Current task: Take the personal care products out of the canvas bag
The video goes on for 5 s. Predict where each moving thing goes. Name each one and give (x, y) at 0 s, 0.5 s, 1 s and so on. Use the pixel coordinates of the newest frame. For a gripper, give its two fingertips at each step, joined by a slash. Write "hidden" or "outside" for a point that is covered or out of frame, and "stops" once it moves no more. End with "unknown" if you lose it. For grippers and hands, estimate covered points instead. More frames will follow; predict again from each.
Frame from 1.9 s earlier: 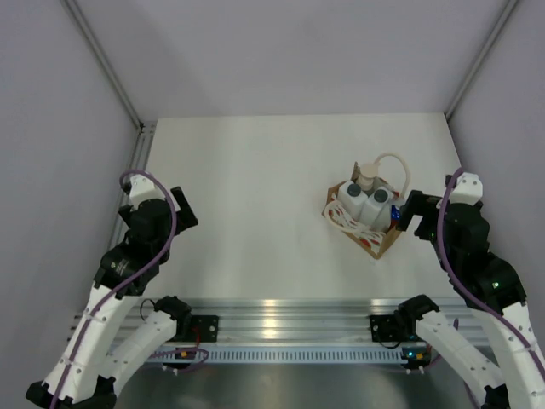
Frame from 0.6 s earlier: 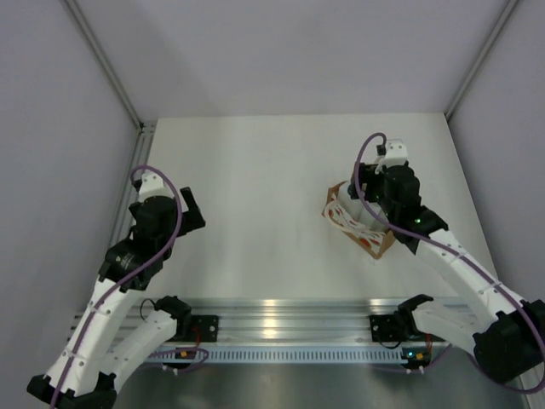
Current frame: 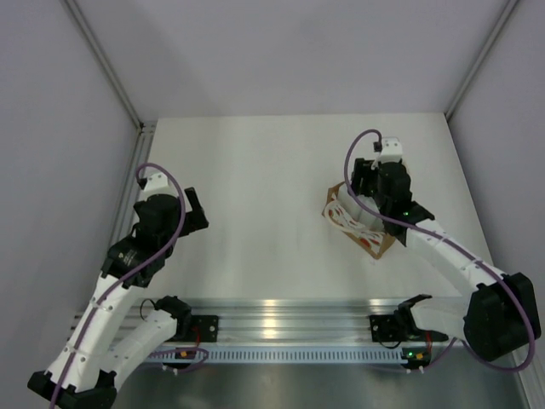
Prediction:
green pump bottle with beige top: hidden hidden hidden (364, 184) (365, 182) (368, 168) (367, 152) (350, 141) (314, 165) (280, 188) (279, 189)
robot's right gripper: (354, 173)/(376, 172) (355, 170)/(373, 170) (357, 168)/(371, 167) (357, 170)/(372, 168) (359, 166)/(374, 164) (364, 143)/(380, 140) (359, 117)/(375, 114) (335, 107)/(350, 102) (291, 138)/(304, 132) (264, 169)/(275, 163) (254, 160)/(278, 145)

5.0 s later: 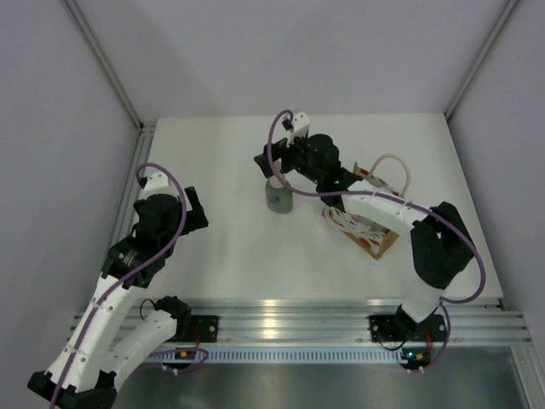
white bottle with dark cap: (351, 201) (351, 201) (351, 201) (351, 201) (351, 201) (351, 201) (352, 201) (355, 199) (359, 196) (354, 184) (348, 172)
robot's left gripper: (169, 216)/(201, 208) (169, 216)/(202, 208) (194, 213)/(224, 206) (250, 212)/(280, 206) (233, 213)/(264, 208) (210, 214)/(243, 213) (205, 217)/(238, 216) (186, 216)/(221, 216) (179, 220)/(215, 219) (177, 220)/(212, 217) (175, 220)/(210, 216)
robot's right gripper: (255, 159)/(279, 144) (293, 137)/(327, 126) (346, 174)/(382, 167) (351, 187)/(376, 179) (340, 200)/(366, 186) (341, 205)/(360, 193) (342, 203)/(353, 196) (346, 199)/(358, 193) (349, 194)/(361, 188) (355, 174)/(369, 169) (355, 162)/(370, 158)

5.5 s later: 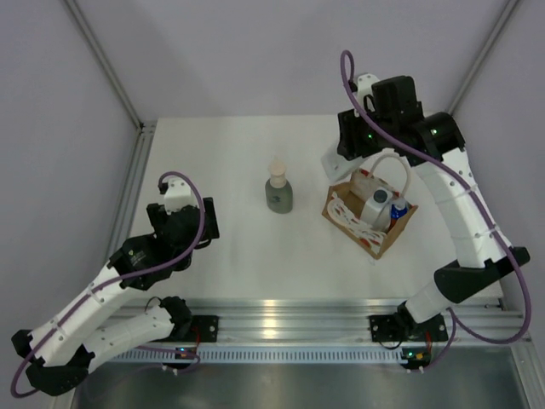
white bottle with dark cap: (342, 160) (315, 168) (308, 173) (304, 174) (301, 173) (301, 173) (301, 173) (301, 173) (301, 173) (301, 173) hidden
robot's left gripper: (174, 220)/(210, 216) (174, 220)/(210, 217) (174, 221)/(210, 217) (174, 221)/(210, 217) (174, 221)/(210, 217) (174, 220)/(209, 216) (172, 221)/(207, 216) (173, 221)/(208, 217) (187, 224)/(221, 222) (255, 203)/(286, 199) (305, 191)/(334, 185)
robot's right gripper: (339, 150)/(354, 144) (308, 160)/(321, 154) (300, 168)/(312, 162) (297, 172)/(308, 165) (289, 164)/(305, 154) (301, 149)/(331, 136) (347, 167)/(378, 169) (360, 185)/(386, 190) (377, 204)/(397, 207) (384, 222)/(395, 223) (383, 220)/(393, 221)

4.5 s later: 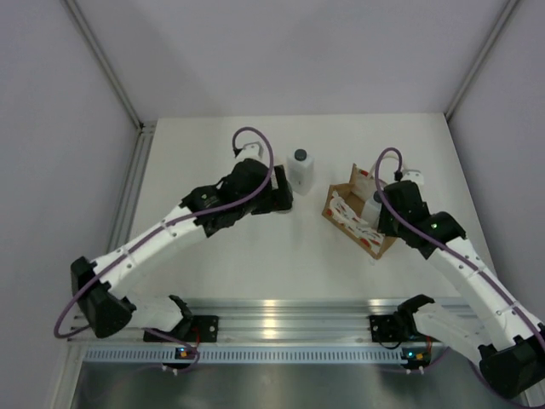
robot's left gripper: (260, 202)/(291, 198) (307, 190)/(336, 184) (325, 199)/(347, 195) (338, 201)/(338, 201) stops
robot's right gripper: (384, 222)/(395, 224) (383, 220)/(393, 221) (383, 220)/(392, 221) (382, 219)/(388, 220) (379, 218)/(385, 218) (380, 217)/(386, 218) (386, 216)/(390, 216) (386, 214)/(391, 214) (382, 212)/(386, 212) (382, 208)/(385, 209) (378, 208)/(384, 208)

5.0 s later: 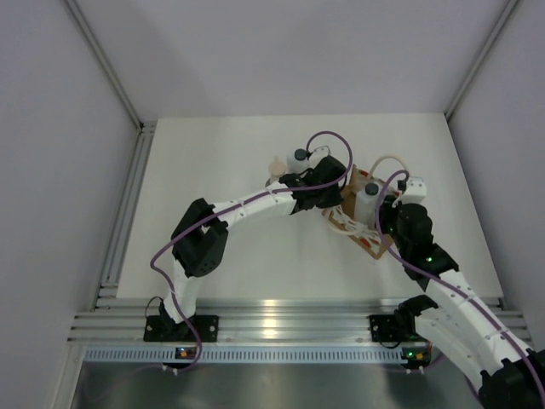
silvery white tube: hidden hidden (382, 217) (383, 215) (391, 206) (415, 199) (425, 210) (418, 232) (423, 232) stops
robot's right gripper: (378, 208)/(384, 208) (378, 209)/(383, 210) (384, 210)/(388, 210) (388, 204)/(391, 204) (398, 187)/(402, 187) (429, 163)/(433, 164) (449, 180)/(452, 181) (437, 210)/(439, 212) (436, 202)/(451, 212) (399, 180)/(417, 183) (383, 197)/(399, 196)

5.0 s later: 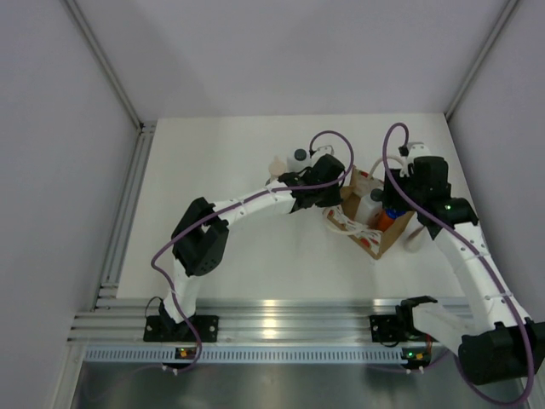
white bottle with dark cap: (370, 207) (370, 207) (370, 207) (370, 207) hidden hidden hidden hidden hidden (365, 201) (361, 188)
robot's left gripper: (339, 201)/(340, 201) (339, 201)/(340, 201) (339, 200)/(339, 200) (339, 201)/(340, 200) (339, 201)/(340, 201) (329, 205)/(342, 203) (309, 195)/(331, 190) (278, 194)/(300, 191) (237, 196)/(260, 194) (186, 206)/(211, 204) (158, 213)/(192, 205)
robot's right gripper: (383, 197)/(400, 196) (382, 198)/(396, 197) (379, 191)/(397, 197) (366, 189)/(385, 199) (367, 190)/(384, 201) (366, 194)/(384, 206) (364, 199)/(381, 210) (369, 200)/(381, 207) (368, 199)/(381, 205) (366, 183)/(381, 187) (360, 170)/(376, 170)

